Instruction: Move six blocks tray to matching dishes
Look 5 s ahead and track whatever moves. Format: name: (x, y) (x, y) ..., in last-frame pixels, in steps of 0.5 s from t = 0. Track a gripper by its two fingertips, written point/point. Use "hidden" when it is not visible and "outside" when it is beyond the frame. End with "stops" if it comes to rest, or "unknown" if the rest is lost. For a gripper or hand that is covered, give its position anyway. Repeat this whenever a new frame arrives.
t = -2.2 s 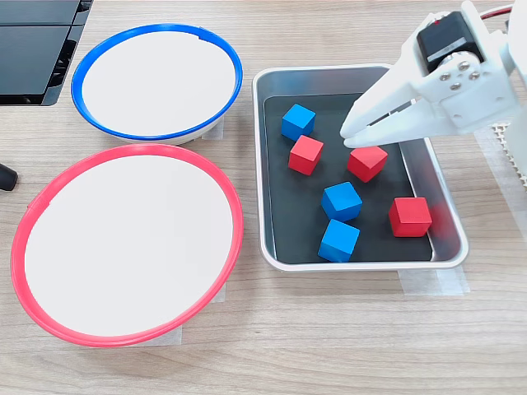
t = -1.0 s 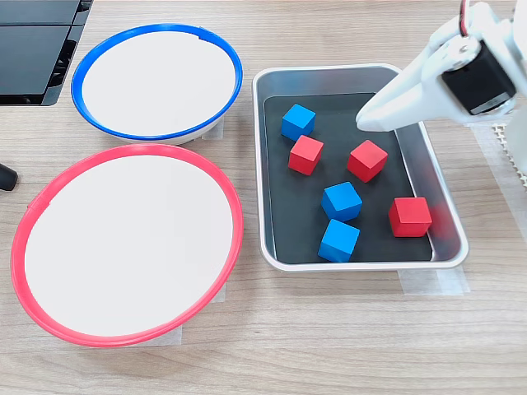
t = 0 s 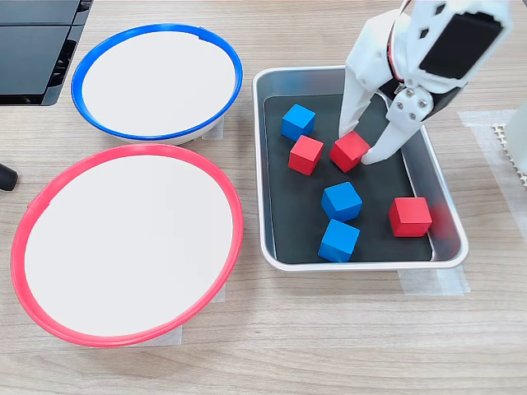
red block: (349, 151) (229, 132) (140, 235) (114, 263) stops
red block: (306, 155) (306, 155) (306, 155) (305, 155) (293, 150) (227, 176) (153, 232) (153, 247) (154, 256) stops
blue block: (298, 123) (298, 123) (298, 123) (298, 123) (298, 123) (298, 123) (298, 123) (298, 124) (299, 123) (238, 61) (141, 91)
white robot gripper: (343, 136)/(365, 161) (236, 132)/(236, 160) (256, 142)/(255, 160) (303, 126)/(299, 148) (294, 138)/(287, 165) (225, 155)/(210, 179) (173, 172)/(150, 195) (252, 125)/(235, 145) (302, 106)/(288, 126) (247, 44)/(220, 66) (209, 49)/(180, 70)

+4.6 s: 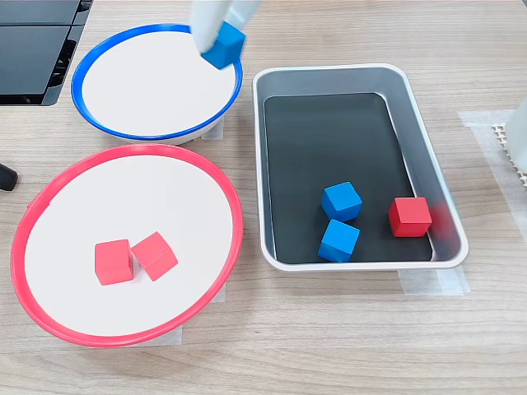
blue block: (223, 45) (121, 103) (138, 102) (147, 102) (147, 102) (147, 102) stops
blue block: (342, 202) (342, 202) (342, 202) (342, 203) (306, 137) (253, 74) (212, 85) (170, 96) stops
white robot gripper: (233, 28)/(203, 49) (203, 54)/(175, 76) (286, 124)/(292, 160) (332, 179)/(357, 218) (300, 125)/(305, 156) (282, 84)/(274, 108) (308, 145)/(308, 161) (333, 206)/(343, 214) (344, 206)/(390, 225) (305, 208)/(346, 230) (329, 220)/(371, 240)

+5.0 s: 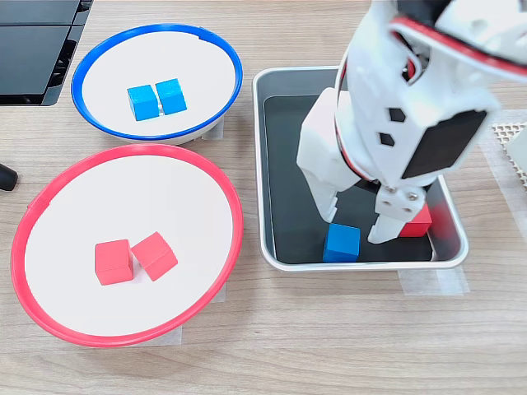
red block: (410, 217) (410, 217) (410, 217) (410, 217) (410, 217) (410, 217) (410, 217) (406, 211) (278, 157) (213, 172) (171, 209)
blue block: (170, 96) (170, 96) (170, 96) (170, 96) (167, 86) stops
blue block: (342, 244) (295, 191) (247, 139) (200, 86) (174, 106) (169, 110) stops
white robot gripper: (329, 220)/(371, 240) (287, 170)/(316, 194) (245, 120)/(262, 149) (203, 70)/(207, 103) (299, 79)/(306, 91) (352, 123)/(367, 145) (395, 177)/(418, 216) (400, 190)/(420, 228) (281, 147)/(284, 174) (247, 94)/(246, 117) (242, 42)/(242, 61)

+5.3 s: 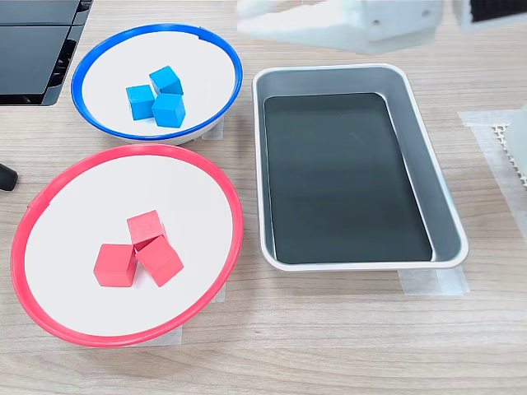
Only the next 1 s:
white robot gripper: (239, 10)/(239, 27) (296, 77)/(298, 90) (341, 131)/(345, 141)

